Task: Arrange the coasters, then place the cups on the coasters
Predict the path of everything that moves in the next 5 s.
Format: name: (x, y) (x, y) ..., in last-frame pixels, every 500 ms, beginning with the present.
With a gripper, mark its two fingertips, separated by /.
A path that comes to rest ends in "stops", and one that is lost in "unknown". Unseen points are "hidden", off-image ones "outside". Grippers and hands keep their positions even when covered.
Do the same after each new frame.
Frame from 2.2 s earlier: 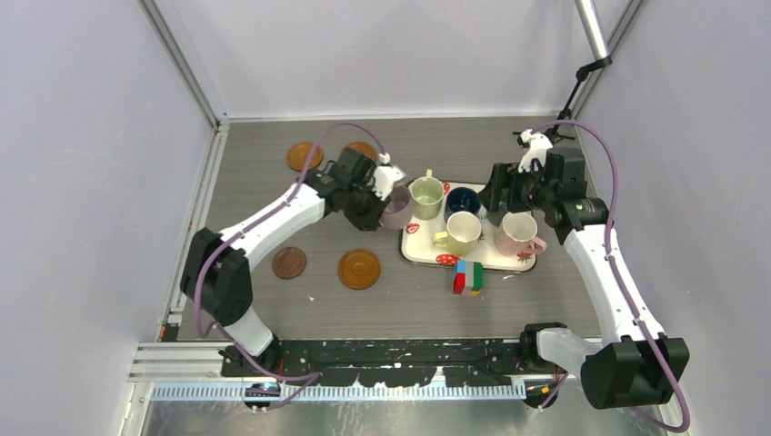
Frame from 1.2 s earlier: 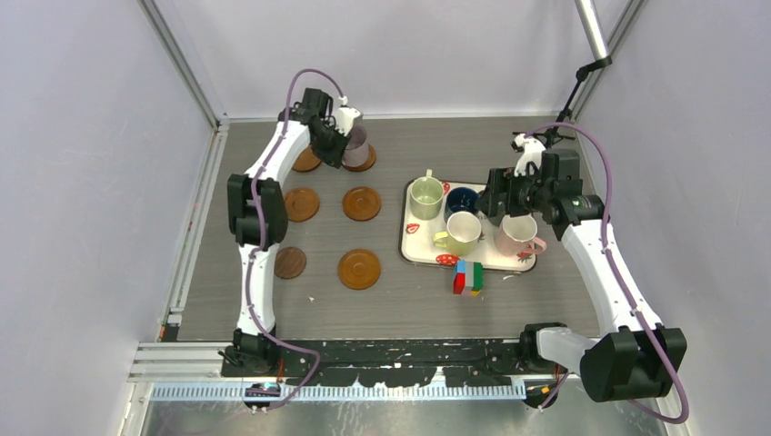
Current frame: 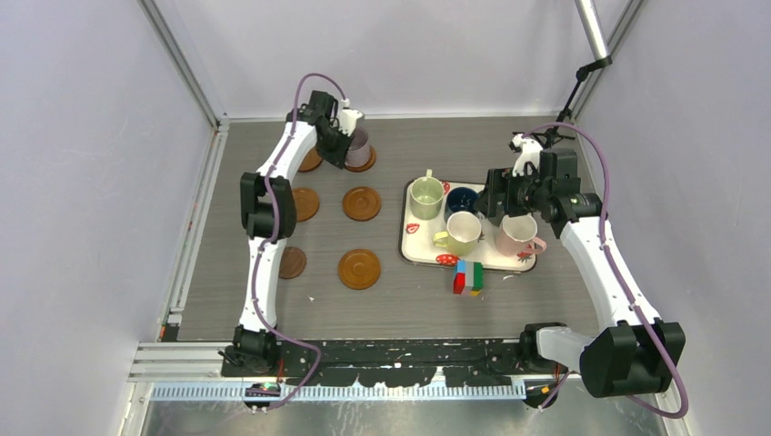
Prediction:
pale yellow mug: (460, 232) (460, 232) (460, 232) (460, 232) (460, 232) (460, 232) (464, 233) (458, 226) (430, 203) (335, 141) (292, 138)
robot's left gripper: (339, 164)/(343, 166) (339, 162)/(345, 166) (340, 164)/(350, 170) (334, 148)/(351, 160) (401, 204)/(410, 223) (430, 229)/(439, 246) (440, 239)/(445, 247) (440, 242)/(442, 246) (414, 216)/(417, 220) (310, 159)/(314, 162) (278, 156)/(282, 158)
robot's right gripper: (476, 205)/(502, 201) (476, 205)/(502, 202) (476, 205)/(502, 202) (476, 205)/(502, 201) (490, 198)/(520, 198) (521, 182)/(552, 190) (521, 182)/(551, 189) (520, 182)/(549, 189) (518, 182)/(548, 189) (514, 184)/(543, 191) (513, 186)/(541, 193)

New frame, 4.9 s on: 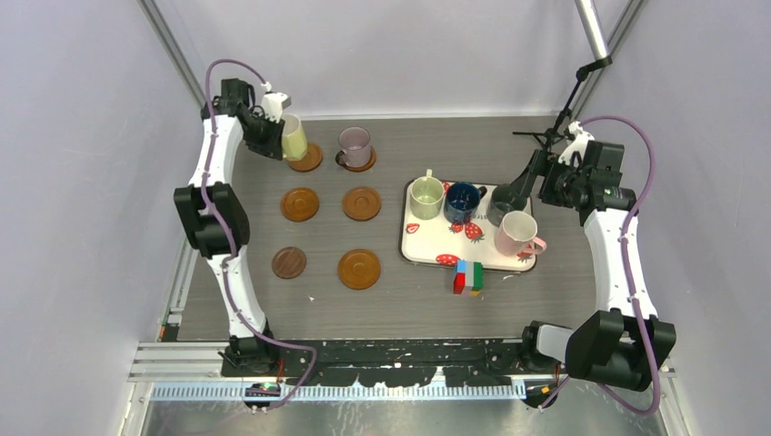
robot's left gripper: (278, 155)/(283, 156) (283, 158)/(286, 159) (288, 160)/(292, 162) (289, 159)/(293, 161) (287, 157)/(292, 160) (290, 156)/(294, 158) (289, 157)/(297, 161) (277, 155)/(301, 166) (282, 134)/(310, 151) (371, 157)/(390, 175) (396, 149)/(416, 164)

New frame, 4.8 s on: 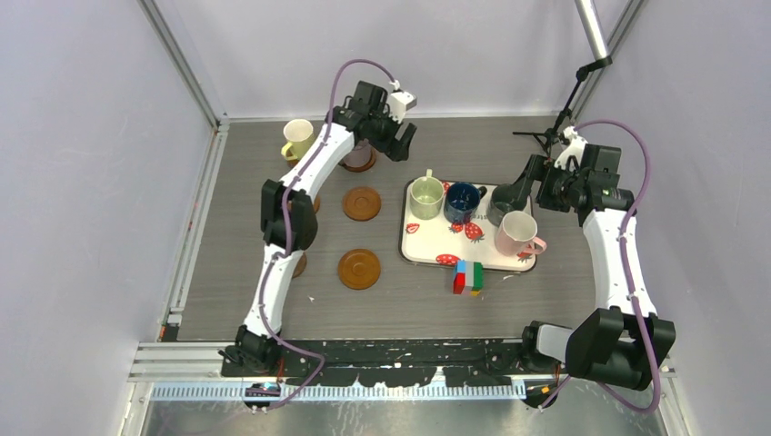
light green mug: (425, 196) (425, 196) (424, 198) (423, 206) (425, 220) (424, 225) (425, 225) (427, 223) (418, 217) (367, 201) (356, 190)
robot's left gripper: (390, 142)/(409, 157) (413, 149)/(433, 165) (418, 157)/(435, 173) (409, 174)/(422, 186) (403, 194)/(414, 206) (387, 203)/(400, 225) (395, 220)/(406, 242) (406, 224)/(413, 236) (404, 229)/(406, 233) (352, 203)/(355, 206) (340, 204)/(344, 207)

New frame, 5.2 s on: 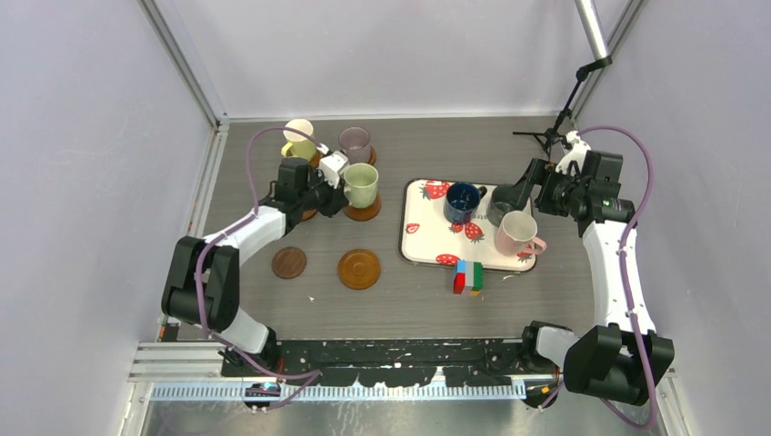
pink mug: (517, 234) (517, 234) (517, 234) (517, 234) (517, 234) (516, 234) (515, 234) (511, 232) (504, 229) (495, 226) (490, 224)
robot's left gripper: (344, 198)/(347, 200) (346, 201)/(350, 204) (345, 202)/(349, 205) (337, 210)/(348, 219) (325, 185)/(349, 206) (359, 197)/(379, 224) (359, 200)/(378, 226) (357, 203)/(377, 229) stops
robot's right gripper: (508, 194)/(534, 200) (507, 194)/(534, 201) (507, 195)/(533, 201) (507, 195)/(533, 201) (507, 196)/(534, 202) (531, 215)/(561, 210) (531, 248)/(553, 237) (520, 255)/(537, 246) (503, 251)/(516, 245) (493, 244)/(503, 240) (487, 245)/(503, 239)

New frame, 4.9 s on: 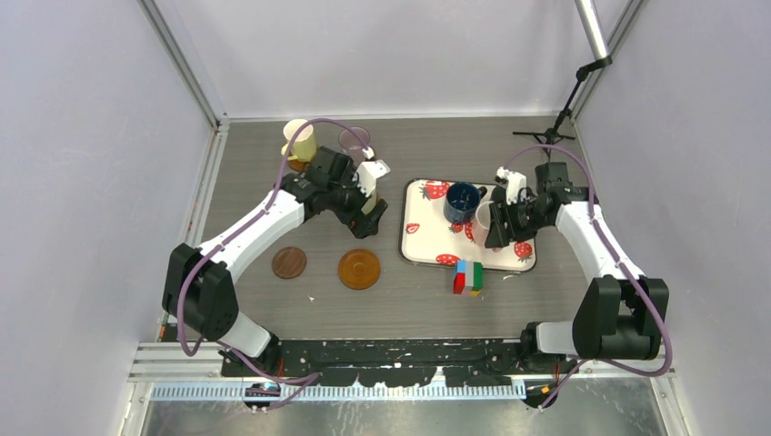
pink mug: (490, 224) (489, 225) (489, 225) (487, 225) (484, 225) (484, 225) (484, 225) (485, 224) (484, 225) (476, 231) (444, 199)
robot's left gripper: (357, 206)/(377, 231) (357, 207)/(378, 231) (357, 208)/(378, 231) (358, 208)/(379, 231) (378, 214)/(399, 236) (428, 225)/(448, 252) (457, 225)/(475, 250) (453, 224)/(465, 242) (463, 230)/(470, 240) (455, 237)/(458, 242) (425, 216)/(428, 220)
robot's right gripper: (486, 244)/(501, 239) (504, 246)/(518, 239) (507, 249)/(516, 245) (493, 245)/(502, 240) (474, 246)/(486, 240) (493, 207)/(520, 205) (524, 187)/(552, 196) stops

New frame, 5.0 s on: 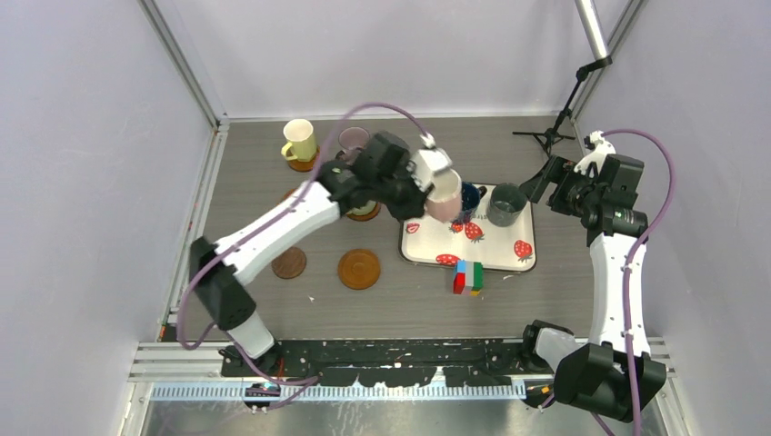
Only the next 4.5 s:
pink mug: (442, 196) (342, 166) (282, 176) (288, 184) (292, 187) stops
robot's left gripper: (419, 208)/(422, 212) (306, 176)/(310, 179) (271, 196)/(276, 198) (276, 202)/(280, 204) (280, 205)/(284, 207) (280, 206)/(284, 209) (274, 203)/(290, 214) (268, 165)/(295, 185) (373, 177)/(391, 206) (381, 190)/(400, 216)
robot's right gripper: (522, 187)/(550, 196) (515, 192)/(541, 202) (513, 194)/(539, 203) (513, 194)/(538, 204) (512, 195)/(537, 204) (512, 195)/(537, 205) (512, 195)/(537, 205) (511, 195)/(535, 204) (513, 193)/(540, 200) (496, 174)/(514, 176)

